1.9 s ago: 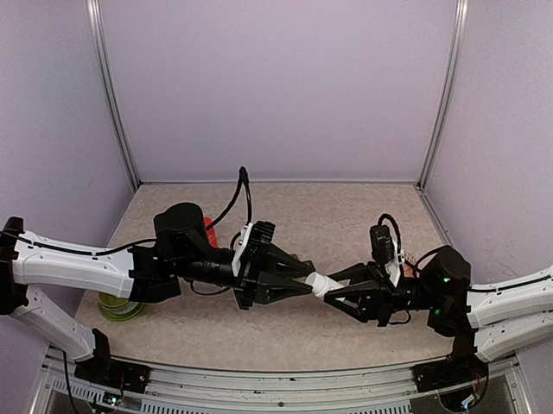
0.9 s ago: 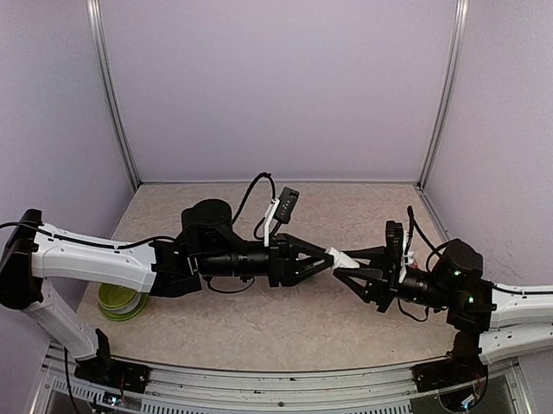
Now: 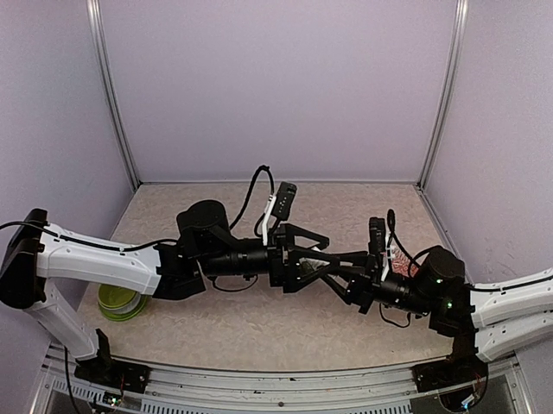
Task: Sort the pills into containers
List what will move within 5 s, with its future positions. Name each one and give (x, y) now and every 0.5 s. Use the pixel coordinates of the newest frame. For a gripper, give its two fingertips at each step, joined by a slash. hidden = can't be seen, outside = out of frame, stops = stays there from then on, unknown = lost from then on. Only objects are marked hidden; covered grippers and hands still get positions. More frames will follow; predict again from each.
white pill bottle: (331, 269) (344, 245) (356, 249) (350, 266) (342, 277) (345, 278) (347, 277) (348, 276) (348, 275) (351, 273) (353, 271)
white bottle cap: (316, 261) (333, 233) (343, 237) (335, 256) (326, 269) (328, 269) (331, 268) (331, 267) (332, 266) (334, 262) (337, 258)
robot's left gripper: (328, 242)/(339, 262) (324, 246)/(333, 267) (320, 243)/(331, 266) (328, 240)/(331, 276) (333, 257)/(331, 287) (333, 256)/(332, 286) (332, 260)/(334, 288) (333, 255)/(333, 288) (332, 257)/(332, 278) (332, 259)/(333, 270) (334, 256)/(336, 266)
robot's right gripper: (319, 267)/(323, 259) (336, 248)/(341, 241) (347, 253)/(352, 245) (344, 275)/(346, 262) (337, 287)/(337, 273) (337, 288)/(336, 274) (343, 286)/(342, 271) (342, 286)/(341, 271) (342, 286)/(341, 271) (342, 282)/(342, 267) (345, 279)/(345, 264)

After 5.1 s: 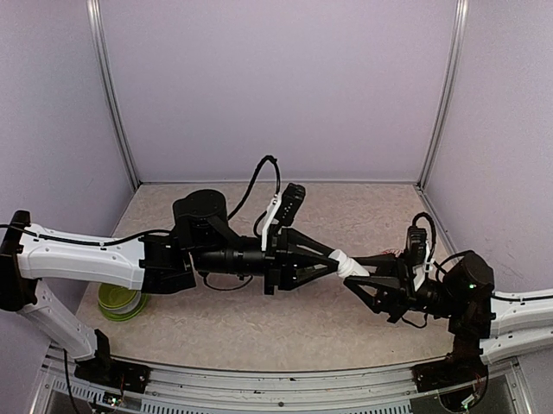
white pill bottle: (353, 271) (355, 270) (360, 270) (357, 275) (357, 277) (357, 278) (358, 277) (347, 277) (332, 275) (319, 272) (315, 270)
white bottle cap: (337, 257) (330, 243) (283, 249) (258, 268) hidden hidden hidden (254, 287) stops
robot's left gripper: (334, 255)/(336, 264) (326, 243)/(332, 248) (275, 249)/(283, 253) (253, 270)/(261, 273) (251, 283)/(259, 286) (249, 284)/(263, 290) (257, 267)/(278, 275) (260, 255)/(285, 264) (265, 243)/(291, 253) (265, 246)/(289, 258) (264, 248)/(287, 260)
robot's right gripper: (346, 278)/(347, 264) (350, 277)/(354, 263) (355, 278)/(358, 265) (350, 283)/(354, 270) (351, 284)/(355, 271) (351, 285)/(355, 272) (351, 282)/(356, 271) (341, 281)/(347, 272) (326, 284)/(331, 275) (314, 276)/(319, 268) (310, 273)/(316, 266)

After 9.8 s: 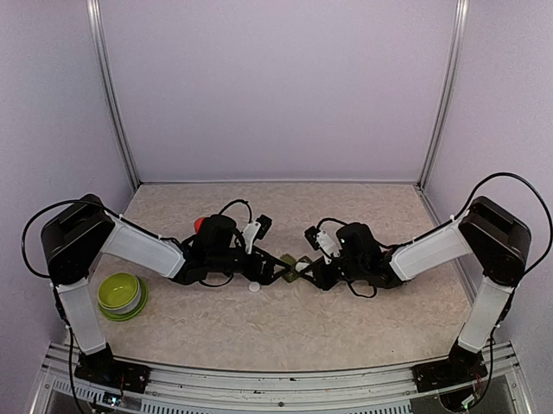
white pill bottle: (306, 267) (306, 268) (307, 268) (307, 268) (308, 270) (312, 270) (318, 268) (323, 266) (330, 269) (369, 249) (400, 238)
robot's left gripper: (268, 256)/(289, 268) (268, 256)/(289, 268) (268, 256)/(289, 268) (268, 256)/(289, 268) (268, 256)/(289, 268) (268, 256)/(289, 268) (268, 256)/(289, 268) (268, 257)/(289, 269) (268, 257)/(289, 269) (268, 257)/(289, 269) (260, 246)/(285, 258)
robot's right gripper: (303, 273)/(310, 268) (304, 273)/(311, 268) (304, 274)/(311, 269) (303, 273)/(311, 268) (304, 273)/(311, 268) (309, 275)/(315, 269) (312, 270)/(318, 264) (314, 267)/(320, 260) (323, 272)/(327, 263) (354, 257)/(359, 245) (405, 241)/(411, 227)

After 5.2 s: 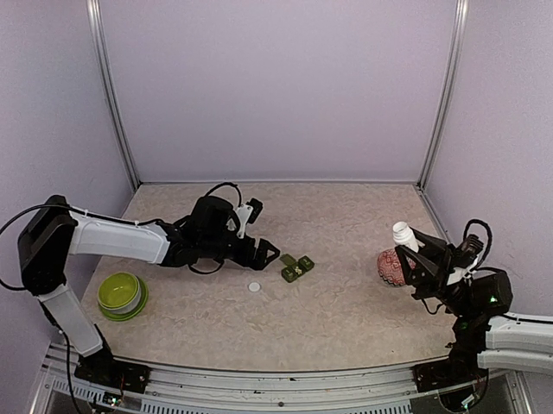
white pill bottle: (407, 239) (389, 251) (387, 252) (385, 253) (384, 253) (375, 261) (360, 270) (351, 277) (343, 278) (345, 276) (352, 271)
white bottle cap: (254, 287) hidden hidden hidden hidden hidden (294, 271) (305, 268) (314, 271) hidden hidden
robot's left gripper: (253, 243)/(278, 254) (245, 270)/(269, 281) (247, 280)/(266, 289) (249, 283)/(264, 290) (253, 285)/(261, 289) (264, 275)/(271, 279) (289, 265)/(294, 269) (303, 262)/(306, 267) (312, 264)/(314, 269) (317, 262)/(319, 268) (276, 276)/(284, 281)
robot's right gripper: (398, 245)/(404, 231) (383, 256)/(388, 242) (381, 258)/(386, 244) (379, 259)/(383, 245) (378, 259)/(382, 246) (370, 267)/(374, 253) (355, 277)/(357, 262) (346, 285)/(347, 270) (336, 287)/(337, 272) (335, 287)/(337, 271) (351, 276)/(354, 260)

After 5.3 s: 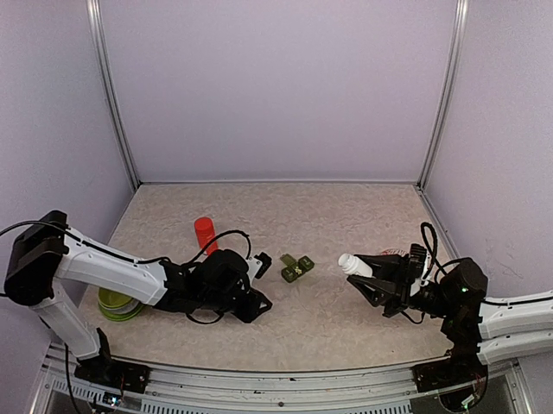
white pill bottle: (356, 267) (357, 268) (359, 268) (359, 268) (359, 268) (359, 269) (353, 276) (345, 283) (342, 286) stops
white bottle cap: hidden hidden hidden hidden hidden hidden hidden (310, 289) (314, 283) (317, 279) (319, 279)
robot's left gripper: (262, 301)/(270, 305) (261, 306)/(273, 313) (260, 306)/(274, 316) (263, 308)/(275, 317) (261, 310)/(272, 318) (264, 310)/(272, 316) (278, 301)/(286, 308) (305, 290)/(309, 298) (312, 282)/(314, 289) (313, 275)/(315, 282) (316, 278)/(318, 284)
robot's right gripper: (350, 276)/(353, 260) (351, 275)/(355, 260) (352, 276)/(356, 261) (353, 276)/(357, 261) (352, 277)/(356, 261) (352, 277)/(356, 262) (352, 280)/(355, 264) (341, 291)/(343, 275) (338, 292)/(340, 276) (333, 295)/(335, 279) (330, 296)/(331, 279)

